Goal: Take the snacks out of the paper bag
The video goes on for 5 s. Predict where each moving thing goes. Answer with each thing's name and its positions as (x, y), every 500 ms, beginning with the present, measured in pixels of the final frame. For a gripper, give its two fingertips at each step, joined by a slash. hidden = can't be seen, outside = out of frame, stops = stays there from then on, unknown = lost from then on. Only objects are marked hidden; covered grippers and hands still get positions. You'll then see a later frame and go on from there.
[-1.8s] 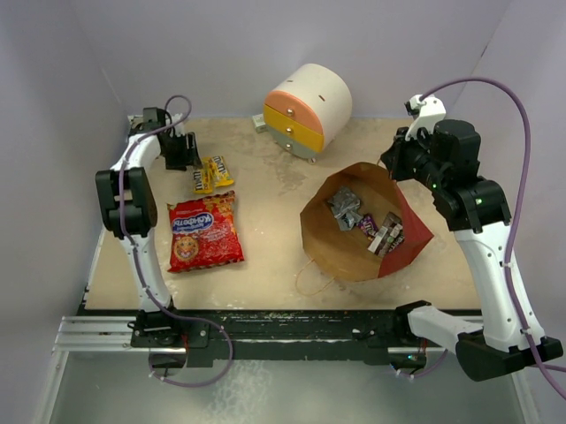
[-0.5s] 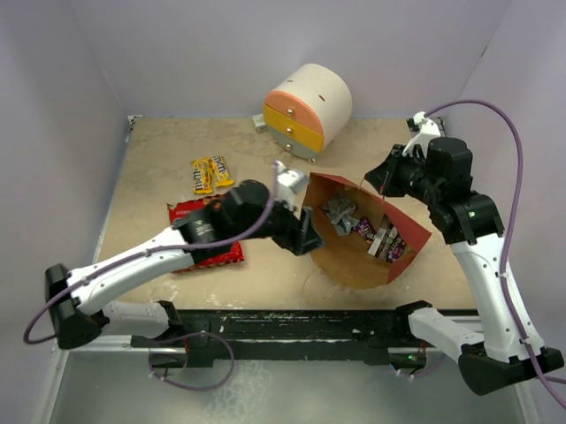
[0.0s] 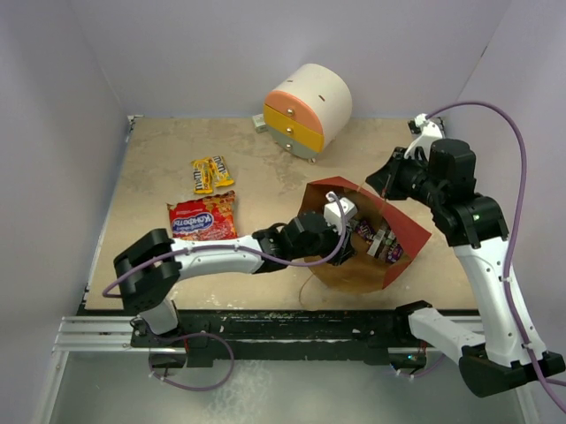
brown M&M's pack: (381, 238) (381, 238) (381, 238) hidden hidden (341, 221) (262, 184) (214, 170) (180, 164) (182, 171) (184, 178)
robot's left gripper: (349, 246)/(356, 252) (361, 259)/(367, 265) (377, 242)/(385, 249) (381, 232)/(391, 240) (378, 234)/(380, 236) (354, 242)/(357, 244) (262, 197)/(265, 198) (196, 141)/(199, 141) (176, 158)/(179, 158) (181, 170)/(183, 170) (175, 171)/(191, 171)
robot's right gripper: (368, 178)/(368, 178) (368, 173)/(368, 173) (370, 177)/(370, 177) (371, 179)/(371, 179) (372, 178)/(372, 178) (368, 175)/(368, 175) (365, 165)/(365, 165) (364, 166)/(364, 166) (364, 173)/(364, 173) (360, 177)/(360, 177) (357, 178)/(357, 178)

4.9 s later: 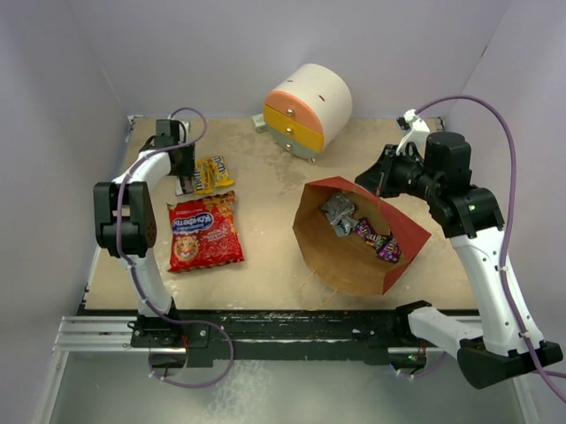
red paper bag: (359, 236) (360, 234) (360, 234) (361, 233) (359, 236) (360, 235) (362, 232) (363, 231) (365, 227) (367, 222) (366, 222)
purple M&M's pack: (369, 234) (369, 233) (369, 233) (369, 233) (369, 234) hidden hidden hidden hidden (318, 205) (221, 174)
purple M&M's pack: (390, 246) (391, 245) (392, 245) (393, 245) (390, 248) hidden hidden hidden (395, 234) stops
robot's left gripper: (175, 173)/(190, 174) (224, 181)/(242, 181) (310, 233)/(324, 244) (358, 250)/(364, 261) (365, 256)/(369, 265) (365, 225)/(370, 243) (369, 226)/(370, 244) (368, 230)/(368, 232) (354, 240)/(354, 241) (329, 221)/(329, 222) (204, 153)/(204, 153)

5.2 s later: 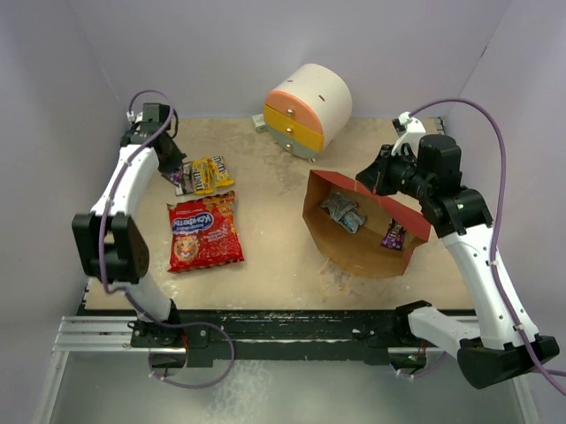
red paper bag: (365, 224) (365, 223) (365, 224) (364, 227) (362, 230) stops
purple M&M's pack: (173, 174) (161, 178) (169, 180) hidden (169, 180) stops
robot's left gripper: (176, 167)/(177, 167) (163, 173)/(163, 173) (165, 181)/(175, 174) (217, 194)/(229, 186) (301, 243)/(318, 247) (347, 253)/(362, 265) (360, 243)/(383, 260) (362, 250)/(384, 265) (380, 237)/(398, 251) (384, 229)/(400, 240) (391, 238)/(396, 241)
robot's right gripper: (358, 175)/(358, 175) (356, 177)/(356, 177) (356, 177)/(356, 177) (357, 177)/(357, 177) (356, 192)/(356, 192) (356, 196)/(356, 196) (357, 195)/(357, 195) (358, 189)/(358, 189) (358, 184)/(358, 184) stops

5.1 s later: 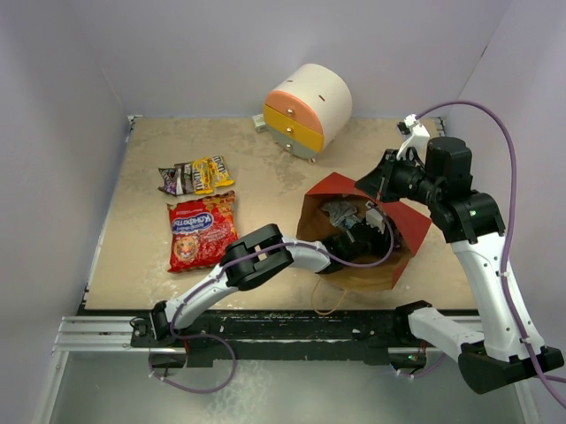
purple M&M's pack: (392, 235) (384, 238) (369, 238) (341, 242) (258, 203) hidden (237, 164) (235, 169) stops
robot's left gripper: (392, 238)/(395, 241) (382, 244)/(385, 245) (376, 246)/(379, 247) (332, 252)/(334, 254) (253, 215)/(257, 217) (235, 184)/(239, 183) (240, 168)/(243, 168) (233, 176)/(241, 175) (224, 178)/(240, 174) (256, 231)/(270, 232) (325, 234)/(337, 245)
robot's right gripper: (357, 183)/(357, 183) (359, 182)/(359, 182) (367, 177)/(367, 177) (372, 171)/(372, 171) (372, 178)/(372, 178) (365, 181)/(365, 181) (369, 184)/(369, 184) (369, 183)/(369, 183) (367, 179)/(367, 179) (360, 179)/(360, 179) (363, 181)/(363, 181)

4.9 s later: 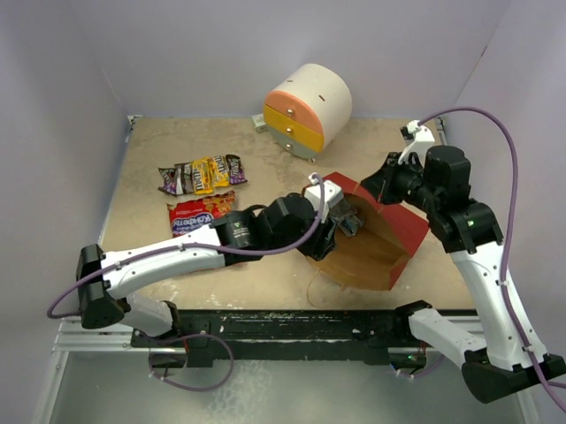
silver snack packet: (340, 208) (339, 208) (338, 208) (340, 202) (336, 205) hidden (354, 231) (321, 217) (250, 152) hidden hidden
robot's left gripper: (322, 234)/(335, 245) (345, 238)/(353, 251) (343, 226)/(351, 240) (347, 203)/(358, 218) (343, 209)/(351, 221) (344, 212)/(344, 212) (353, 230)/(353, 230) (320, 238)/(320, 238) (239, 164)/(239, 164) (261, 189)/(261, 189) (270, 198)/(270, 198)
robot's right gripper: (363, 181)/(363, 181) (363, 179)/(363, 179) (363, 176)/(363, 176) (363, 180)/(363, 180) (363, 180)/(363, 180) (364, 178)/(364, 178) (367, 177)/(367, 177) (370, 171)/(370, 171) (364, 170)/(364, 170) (358, 173)/(358, 173) (364, 172)/(364, 172)

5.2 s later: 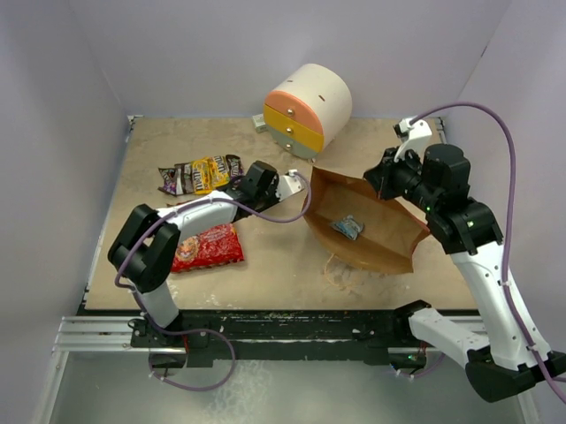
red paper bag: (364, 222) (362, 228) (359, 233) (351, 240) (350, 233) (351, 231) (352, 229) (353, 229) (351, 229) (346, 230) (322, 220)
silver and blue snack packet: (348, 227) (347, 229) (346, 229) (341, 229) (343, 224) (344, 223) hidden hidden hidden hidden (339, 235)
robot's left gripper: (263, 199)/(263, 199) (249, 196)/(257, 208) (247, 186)/(263, 197) (300, 229)/(312, 244) (331, 248)/(338, 257) (332, 243)/(340, 254) (343, 215)/(358, 231) (348, 215)/(360, 227) (346, 227)/(347, 228) (339, 239)/(339, 240) (331, 242)/(332, 243)
robot's right gripper: (366, 172)/(366, 172) (365, 173)/(365, 173) (346, 189)/(346, 189) (333, 201)/(333, 201) (335, 189)/(335, 189) (337, 186)/(337, 186) (335, 185)/(335, 185) (336, 185)/(336, 185) (342, 180)/(342, 180) (352, 171)/(352, 171) (359, 172)/(359, 172)

